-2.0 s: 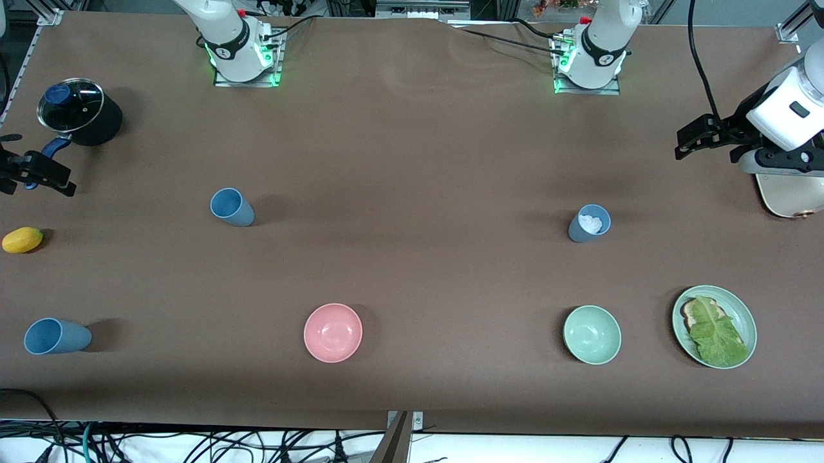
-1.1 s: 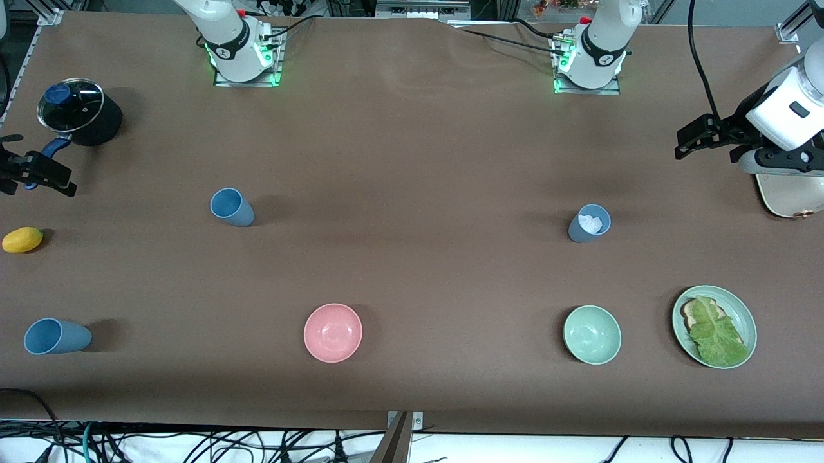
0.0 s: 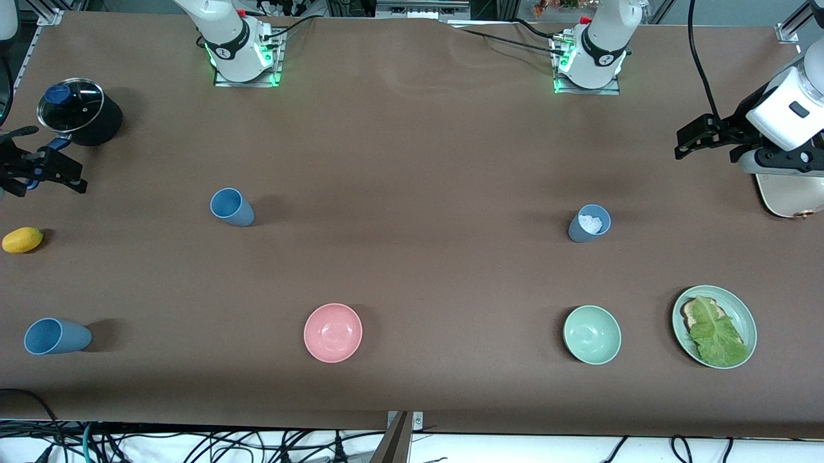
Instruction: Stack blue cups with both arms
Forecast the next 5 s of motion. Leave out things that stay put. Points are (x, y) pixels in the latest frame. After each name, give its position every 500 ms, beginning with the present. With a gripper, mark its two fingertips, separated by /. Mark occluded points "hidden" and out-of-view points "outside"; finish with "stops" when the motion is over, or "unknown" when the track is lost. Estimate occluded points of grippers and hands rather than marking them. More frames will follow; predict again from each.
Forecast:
blue cup with white contents: (588, 224) (588, 224) (588, 224) (588, 224) (588, 224) (588, 224) (588, 224) (558, 217) (520, 209) (484, 202) (462, 206)
robot's left gripper: (678, 154)/(729, 157) (678, 153)/(729, 156) (678, 153)/(728, 156) (661, 168)/(709, 171) (618, 216)/(659, 220) (595, 216)/(632, 222) (599, 222)/(612, 225) (606, 227)/(607, 227) (568, 221)/(569, 221) (491, 201)/(492, 201) (456, 201)/(457, 201)
robot's right gripper: (27, 192)/(82, 189) (32, 192)/(87, 188) (44, 192)/(98, 188) (86, 202)/(134, 196) (130, 228)/(172, 222) (158, 231)/(196, 225) (178, 227)/(215, 223) (186, 223)/(221, 219) (186, 223)/(221, 219) (186, 220)/(221, 217) (184, 211)/(219, 208)

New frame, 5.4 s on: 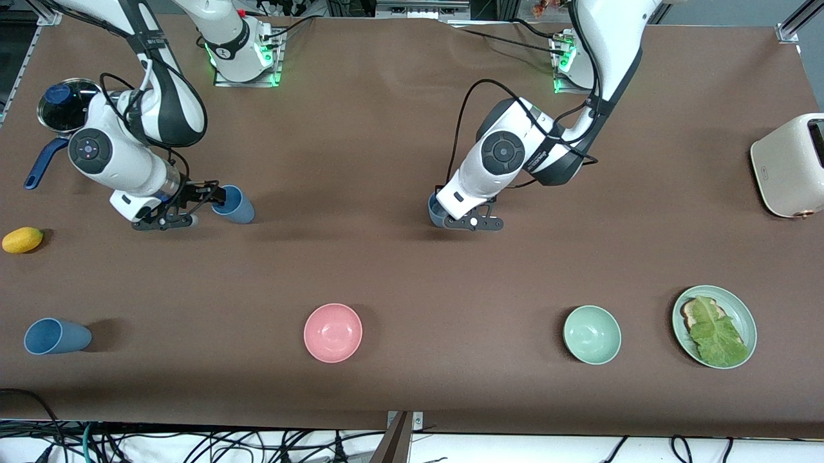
empty blue cup: (233, 205) (232, 205) (252, 208) (314, 209) (395, 205) (449, 198) (446, 198) (447, 194) (445, 196) stops
robot's left gripper: (449, 201)/(465, 202) (472, 182)/(514, 183) (559, 200)/(606, 205) (619, 185)/(670, 193) (640, 172)/(691, 178) stops
robot's right gripper: (186, 205)/(220, 202) (200, 202)/(229, 199) (234, 210)/(237, 209) (282, 210)/(283, 210) (387, 201)/(388, 201) (432, 191)/(433, 192) (427, 192)/(429, 192) (429, 187)/(431, 188) (425, 189)/(427, 189) (406, 191)/(433, 196) (292, 212)/(336, 217)

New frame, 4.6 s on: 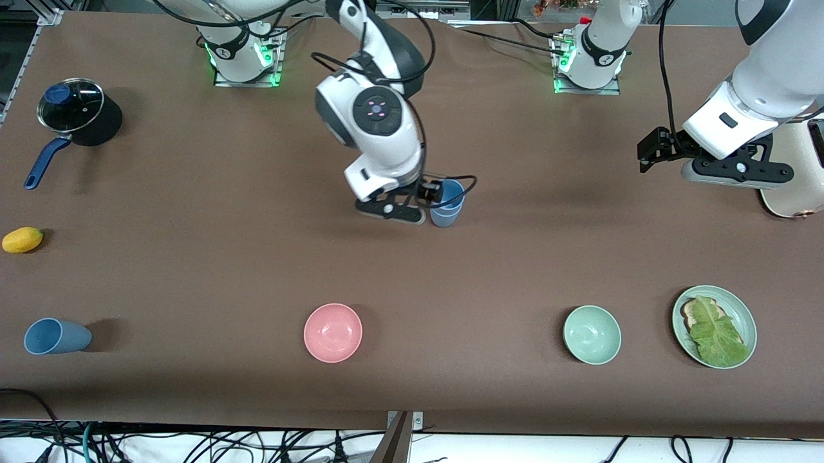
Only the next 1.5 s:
robot's right gripper: (396, 196)/(428, 202) (271, 210)/(316, 213) (170, 191)/(218, 190) (143, 193)/(191, 191)

